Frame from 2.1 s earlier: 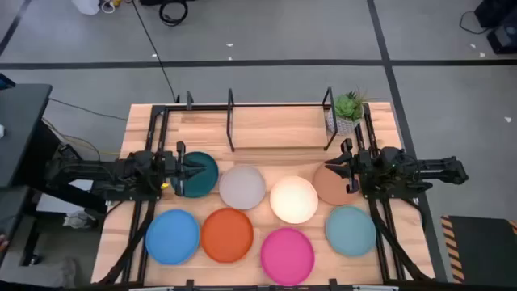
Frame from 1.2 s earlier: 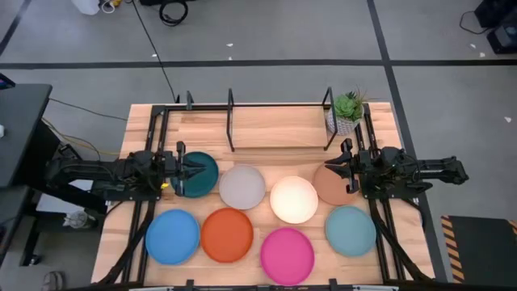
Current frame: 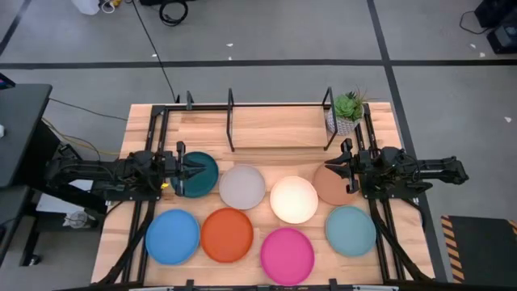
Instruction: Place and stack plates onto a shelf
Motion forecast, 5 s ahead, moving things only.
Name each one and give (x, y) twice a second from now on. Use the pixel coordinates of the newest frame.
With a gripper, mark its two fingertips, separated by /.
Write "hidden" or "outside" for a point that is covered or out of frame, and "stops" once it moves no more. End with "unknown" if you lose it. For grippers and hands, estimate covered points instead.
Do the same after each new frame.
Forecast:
cream plate: (294, 200) (294, 200) (294, 200) (294, 200) (294, 200) (294, 200) (294, 200) (293, 197) (291, 190) (276, 164) (262, 134)
robot's left gripper: (206, 166)/(206, 168) (206, 166)/(206, 168) (202, 160)/(202, 162) (192, 153)/(192, 155) (192, 153)/(193, 155) (199, 146)/(200, 148) (200, 147)/(201, 149) (200, 147)/(201, 149) (200, 147)/(201, 149) (202, 153)/(203, 156) (211, 162)/(211, 164)
robot's right gripper: (325, 165)/(325, 162) (326, 164)/(326, 161) (332, 161)/(331, 158) (327, 152)/(327, 150) (307, 158)/(307, 156) (294, 172)/(294, 169) (290, 178)/(291, 172) (294, 179)/(294, 174) (296, 171)/(296, 171) (281, 143)/(281, 142) (275, 110)/(276, 110)

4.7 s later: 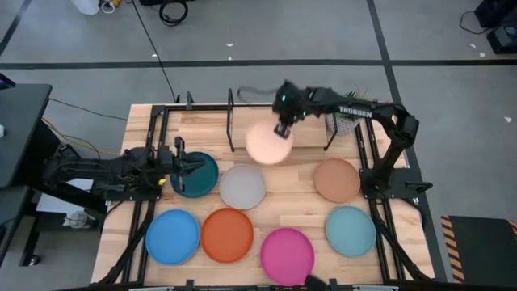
cream plate: (268, 141) (258, 129) (256, 127) stops
tan plate: (337, 180) (337, 180) (337, 180) (337, 180) (337, 180) (337, 180) (337, 180) (337, 180) (337, 180) (337, 180) (322, 178)
robot's right gripper: (279, 121)/(279, 120) (269, 110)/(270, 110) (263, 111)/(263, 110) (263, 109)/(265, 106) (251, 134)/(251, 131) (256, 182)/(255, 178) (263, 194)/(261, 190) (290, 186)/(290, 181) (313, 186)/(315, 182) (318, 193)/(323, 185) (312, 195)/(313, 194)

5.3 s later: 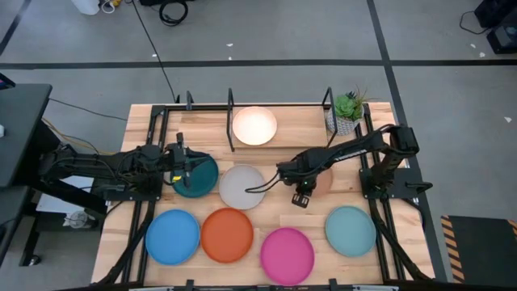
tan plate: (310, 176) (283, 159) (271, 134) (262, 121) (257, 121) (255, 124) stops
grey plate: (242, 187) (242, 187) (242, 187) (242, 187) (242, 187) (242, 187) (242, 187) (242, 187) (242, 187) (247, 183) (252, 179)
robot's right gripper: (303, 196)/(304, 195) (286, 186)/(286, 185) (275, 158)/(275, 157) (270, 143)/(270, 143) (262, 139)/(262, 139) (263, 146)/(262, 142) (268, 145)/(267, 141) (262, 182)/(260, 177) (264, 203)/(260, 195) (266, 198)/(263, 192) (270, 197)/(269, 197)

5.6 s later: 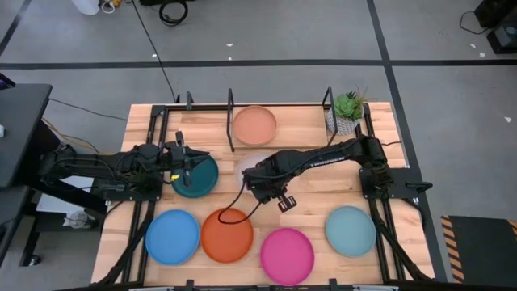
grey plate: (258, 175) (260, 135) (252, 123) stops
robot's right gripper: (273, 192)/(272, 191) (267, 153)/(267, 153) (257, 143)/(256, 143) (260, 146)/(259, 141) (258, 157)/(256, 151) (258, 201)/(255, 195) (290, 207)/(289, 200) (316, 206)/(317, 201) (337, 213)/(338, 208) (344, 211)/(345, 206) (345, 210)/(345, 207)

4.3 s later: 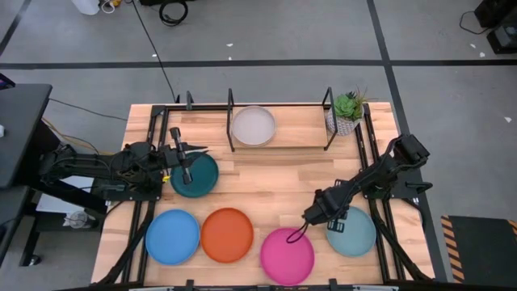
light blue plate: (351, 231) (351, 231) (347, 233) (340, 227) (333, 220) (313, 204) (299, 191) (296, 187) stops
robot's left gripper: (208, 147)/(209, 149) (208, 147)/(209, 149) (208, 147)/(209, 149) (208, 147)/(209, 150) (208, 147)/(209, 150) (210, 156)/(210, 158) (227, 162)/(227, 165) (240, 177)/(240, 182) (262, 178)/(260, 181) (275, 182)/(272, 183) (274, 174)/(272, 176)
robot's right gripper: (343, 212)/(344, 207) (344, 211)/(345, 206) (346, 209)/(346, 208) (342, 205)/(342, 205) (342, 200)/(342, 200) (321, 182)/(321, 181) (311, 174)/(312, 174) (310, 173)/(310, 173) stops

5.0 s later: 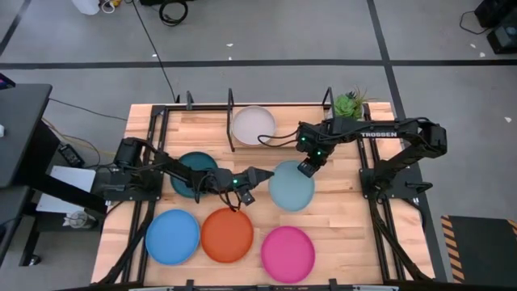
light blue plate: (292, 186) (290, 185) (289, 183) (288, 179) (291, 168) (299, 153) (301, 141) (296, 135) (293, 137) (273, 132) (254, 130)
robot's left gripper: (274, 174)/(272, 176) (274, 185)/(271, 185) (271, 186)/(270, 186) (271, 184)/(270, 185) (273, 177)/(272, 178) (288, 163)/(287, 165) (294, 150)/(293, 153) (291, 148)/(290, 150) (290, 150)/(289, 153) (273, 146)/(272, 148) (257, 143)/(257, 145)
robot's right gripper: (307, 173)/(307, 173) (306, 172)/(306, 172) (302, 172)/(303, 171) (301, 156)/(304, 152) (311, 143)/(314, 138) (311, 148)/(314, 143) stops

